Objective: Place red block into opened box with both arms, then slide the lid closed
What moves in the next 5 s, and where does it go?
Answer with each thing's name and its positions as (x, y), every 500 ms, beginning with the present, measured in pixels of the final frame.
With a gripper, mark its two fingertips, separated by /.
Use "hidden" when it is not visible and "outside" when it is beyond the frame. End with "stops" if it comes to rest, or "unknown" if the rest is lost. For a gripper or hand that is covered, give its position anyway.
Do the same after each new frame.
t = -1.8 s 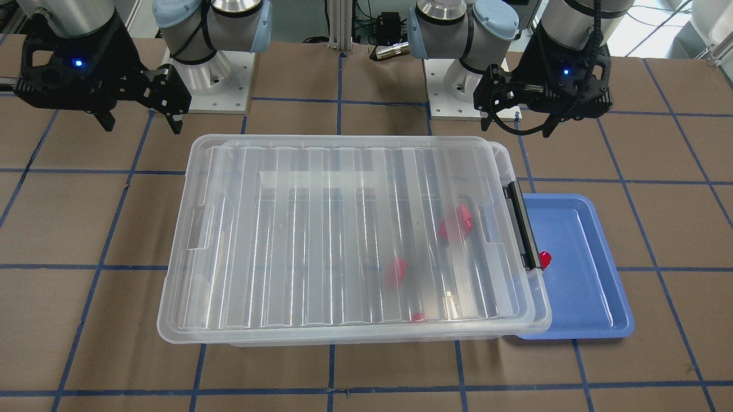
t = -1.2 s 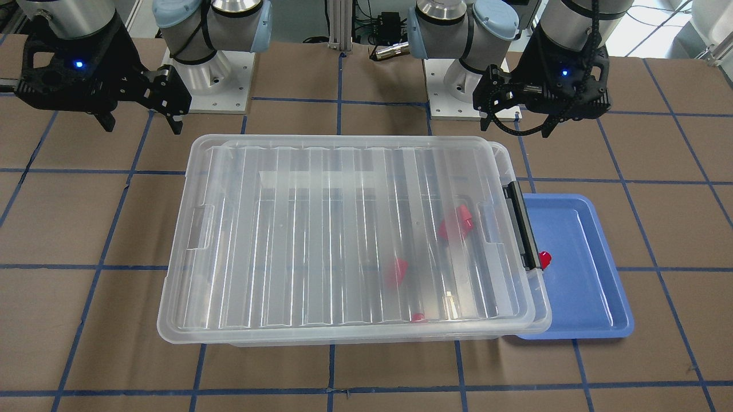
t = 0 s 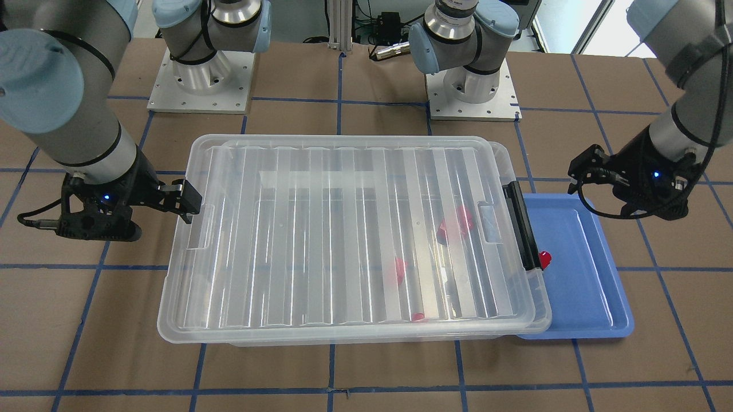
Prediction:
clear plastic lid: (345, 238) (345, 238) (343, 238) (341, 238) (325, 238) (303, 239) (281, 239) (268, 239) (255, 239) (241, 238) (233, 238)
red block: (544, 260) (544, 260) (544, 260) (544, 260) (545, 260) (546, 260) (547, 260) (577, 247) (546, 239) (500, 232) (468, 230)
robot's left gripper: (618, 224)/(572, 204) (599, 249)/(560, 230) (577, 260)/(542, 238) (565, 263)/(532, 241) (551, 268)/(520, 248) (543, 268)/(519, 252) (546, 263)/(533, 255) (587, 244)/(572, 236) (566, 221)/(548, 216) (499, 213)/(481, 212) (479, 233)/(462, 232)
robot's right gripper: (192, 225)/(138, 223) (189, 241)/(136, 239) (184, 245)/(131, 242) (184, 247)/(133, 244) (175, 249)/(123, 246) (154, 252)/(102, 248) (118, 256)/(65, 251) (101, 259)/(48, 255) (84, 259)/(30, 256) (70, 259)/(14, 258) (67, 258)/(11, 257)

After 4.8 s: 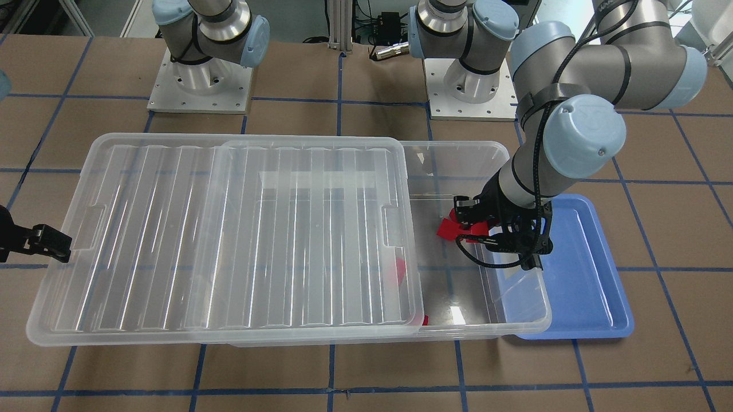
red block: (471, 228) (463, 236) (456, 243) (454, 248) (452, 253) (449, 257) stops
robot's left gripper: (484, 226)/(466, 225) (473, 242)/(456, 241) (462, 246)/(446, 246) (459, 253)/(444, 253) (460, 251)/(445, 251) (470, 256)/(441, 256) (487, 252)/(443, 252) (504, 226)/(455, 226) (524, 187)/(469, 185) (526, 169)/(470, 166) (527, 160)/(470, 156)
robot's right gripper: (68, 259)/(11, 258) (63, 251)/(4, 250) (56, 225)/outside (54, 219)/outside (57, 218)/outside (58, 217)/outside (59, 213)/outside (61, 218)/(2, 214) (60, 229)/(3, 225) (36, 237)/outside (51, 233)/outside

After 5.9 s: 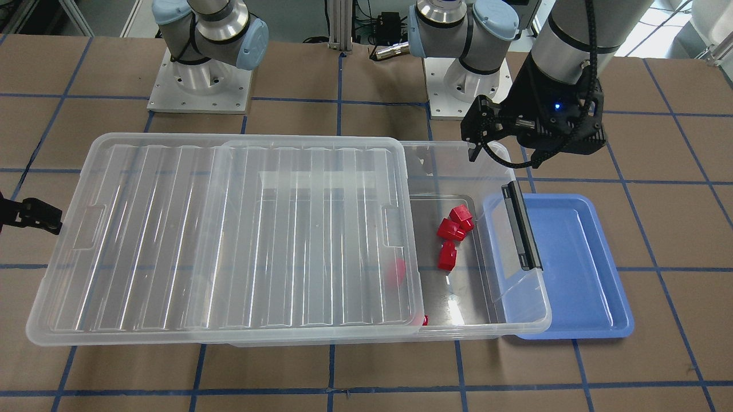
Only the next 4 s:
clear plastic lid: (233, 238) (255, 239) (282, 239) (317, 239) (348, 238) stops
robot's left gripper: (529, 165)/(473, 159) (529, 161)/(472, 154) (529, 159)/(471, 153) (528, 160)/(471, 154) (528, 159)/(471, 153) (528, 159)/(470, 152) (528, 158)/(470, 152) (526, 148)/(470, 142) (528, 148)/(471, 142)
robot's right gripper: (63, 231)/(8, 231) (79, 232)/(25, 231) (109, 233)/(57, 230) (146, 235)/(95, 229) (176, 236)/(126, 229) (170, 237)/(119, 228) (156, 204)/(99, 195) (191, 169)/(132, 163) (196, 159)/(140, 152)

